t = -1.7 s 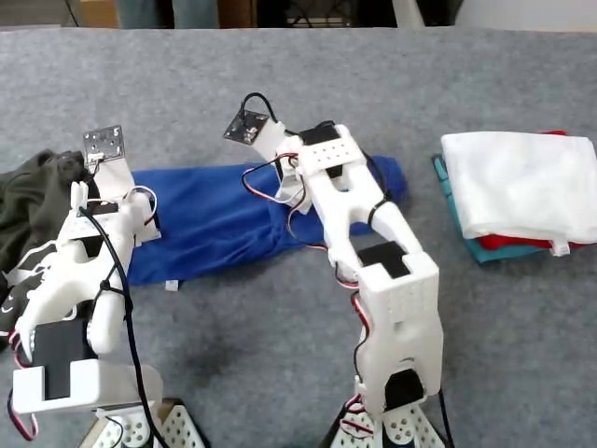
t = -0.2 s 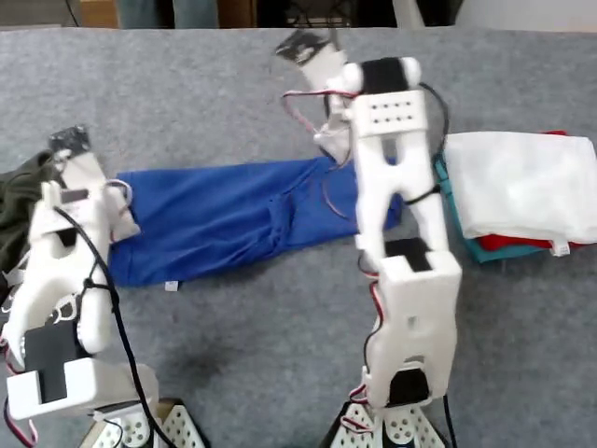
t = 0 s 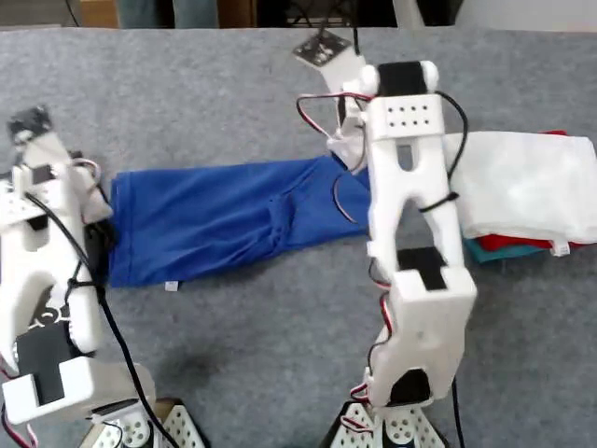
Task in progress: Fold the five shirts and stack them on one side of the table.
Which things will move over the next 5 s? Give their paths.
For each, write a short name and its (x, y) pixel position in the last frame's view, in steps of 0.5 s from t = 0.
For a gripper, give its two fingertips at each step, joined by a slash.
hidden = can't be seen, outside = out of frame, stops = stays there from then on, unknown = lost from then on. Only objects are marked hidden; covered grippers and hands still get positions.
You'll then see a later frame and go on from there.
blue shirt: (247, 217) (247, 217) (247, 217) (247, 217) (247, 217) (247, 217) (247, 217) (247, 217) (244, 216) (234, 213) (250, 211)
dark olive printed shirt: (41, 243) (41, 243) (36, 248) (24, 258) (20, 266) (19, 271) stops
left gripper: (99, 252)/(114, 238) (65, 260)/(82, 247) (11, 289)/(22, 278) (7, 283)/(17, 273) (57, 258)/(70, 246) (115, 234)/(132, 220) (121, 239)/(135, 228) (127, 243)/(138, 236) (128, 242)/(136, 237) (115, 225)/(122, 221) (164, 205)/(172, 202)
right gripper: (359, 177)/(368, 173) (379, 223)/(389, 218) (386, 239)/(395, 233) (385, 238)/(395, 232) (393, 230)/(402, 225) (406, 216)/(415, 212) (423, 195)/(433, 191) (440, 174)/(451, 170) (458, 154)/(471, 150) (481, 134)/(494, 131) (527, 137)/(540, 134)

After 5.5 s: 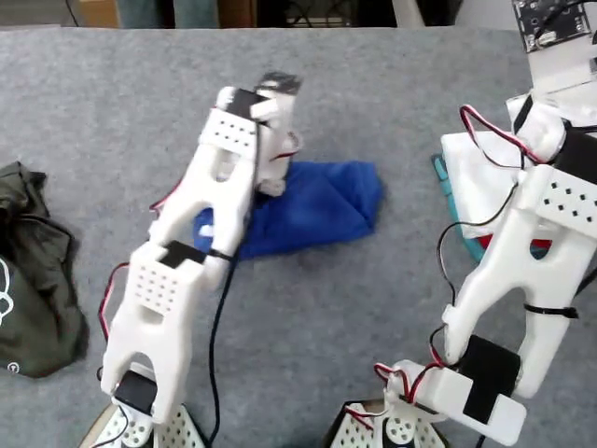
blue shirt: (285, 208) (303, 204) (307, 205) (310, 205) stops
left gripper: (261, 201)/(268, 201) (337, 202)/(344, 203) (273, 183)/(285, 183) (209, 165)/(225, 164) (152, 164)/(172, 162) (127, 218)/(149, 216) (123, 211)/(141, 208) (132, 213)/(149, 208) (142, 215)/(157, 208) (147, 216)/(162, 208) (177, 205)/(194, 198)
right gripper: (547, 141)/(560, 139) (557, 141)/(570, 139) (488, 157)/(501, 154) (420, 174)/(431, 169) (358, 188)/(369, 183) (329, 194)/(339, 189) (318, 194)/(328, 189) (337, 197)/(347, 193) (356, 201)/(366, 197) (376, 216)/(388, 212) (388, 229)/(407, 225)

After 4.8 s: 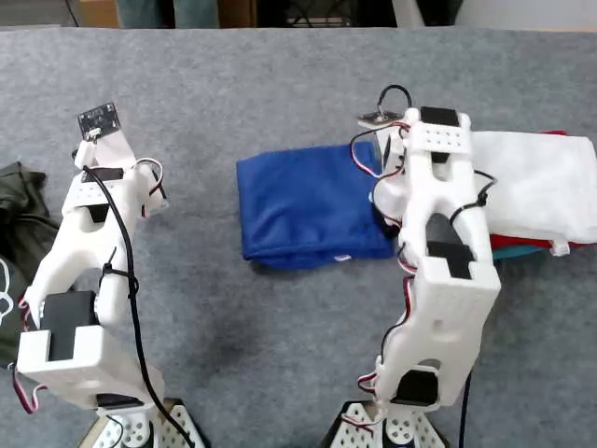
blue shirt: (313, 205) (313, 205) (313, 205) (313, 205) (313, 205) (311, 206) (310, 206) (308, 203) (372, 174) (480, 149) (513, 162)
left gripper: (147, 216)/(162, 208) (222, 189)/(242, 182) (220, 189)/(238, 183) (217, 190)/(235, 184) (213, 193)/(230, 187) (202, 204)/(218, 199) (190, 215)/(205, 210) stops
right gripper: (388, 236)/(404, 232) (388, 218)/(410, 215) (387, 228)/(410, 222) (385, 238)/(409, 229) (381, 245)/(403, 234) (362, 237)/(378, 230) (343, 229)/(352, 226) (341, 213)/(350, 210) (409, 171)/(418, 171) (508, 160)/(517, 162) (562, 188)/(570, 191)

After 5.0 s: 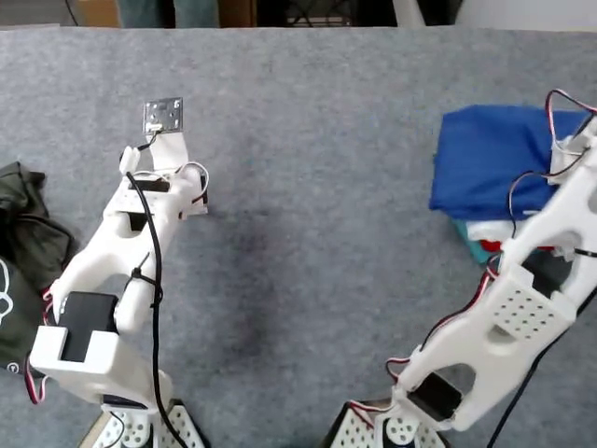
blue shirt: (513, 162) (509, 167) (504, 172) (503, 177) (507, 180) (510, 181) stops
dark olive printed shirt: (19, 271) (19, 271) (19, 271) (19, 271) (19, 271) (17, 269) (42, 261) (123, 249) (160, 245) (166, 248) (166, 248)
left gripper: (190, 215)/(205, 210) (174, 213)/(190, 208) (159, 212)/(175, 205) (101, 221)/(119, 206) (32, 267)/(51, 243) (45, 309)/(52, 301) (104, 260)/(113, 256) (225, 263)/(231, 260) (258, 275)/(271, 271) (184, 248)/(198, 227) (131, 343)/(153, 327)
right gripper: (562, 188)/(570, 191) (561, 185)/(572, 191) (559, 183)/(574, 191) (558, 184)/(575, 192) (555, 169)/(574, 177) (535, 122)/(559, 129) (478, 80)/(503, 83) (431, 68)/(456, 68) (446, 59)/(471, 60) (364, 117)/(386, 109) (211, 216)/(232, 201)

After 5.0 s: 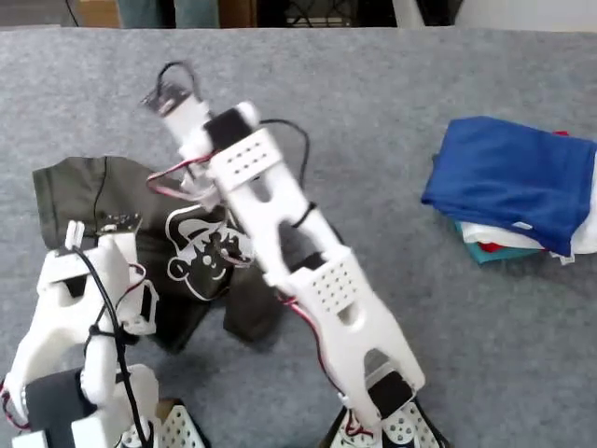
dark olive printed shirt: (166, 248) (149, 260) (131, 273) (114, 285) (156, 287) (198, 289) (224, 290) (222, 290) (225, 293) stops
left gripper: (131, 343)/(153, 327) (87, 330)/(102, 317) (44, 317)/(51, 307) (0, 304)/(0, 297) (17, 302)/(19, 295) (34, 300)/(38, 293) (45, 299)/(49, 292) stops
right gripper: (211, 216)/(232, 201) (205, 224)/(222, 212) (199, 232)/(211, 223) (193, 240)/(201, 234) (256, 243)/(269, 236) (319, 246)/(337, 238) (308, 222)/(329, 211) (239, 225)/(257, 213) (271, 237)/(279, 231) (282, 224)/(295, 215) (275, 214)/(292, 204)

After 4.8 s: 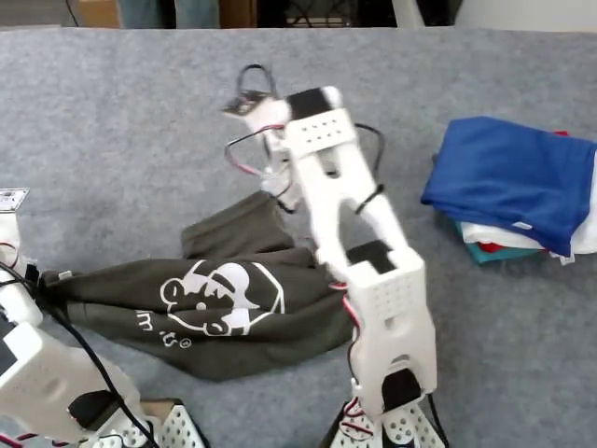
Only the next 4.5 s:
dark olive printed shirt: (226, 298) (226, 298) (226, 298) (237, 281) (276, 186) (294, 140) (289, 177) (213, 168) (226, 161) (238, 174)
left gripper: (42, 299)/(47, 292) (42, 299)/(47, 292) (42, 299)/(47, 292) (67, 264)/(72, 256) (68, 132)/(75, 127) (0, 95)/(7, 91) (0, 250)/(0, 245) (0, 131)/(7, 125) (44, 145)/(52, 140) (85, 187)/(92, 182)
right gripper: (288, 216)/(305, 205) (255, 213)/(272, 203) (259, 212)/(268, 207) (262, 170)/(270, 165) (375, 32)/(390, 31) (499, 0)/(541, 0) (555, 0)/(592, 0) (340, 0)/(354, 0) (315, 0)/(327, 0) (308, 44)/(318, 40)

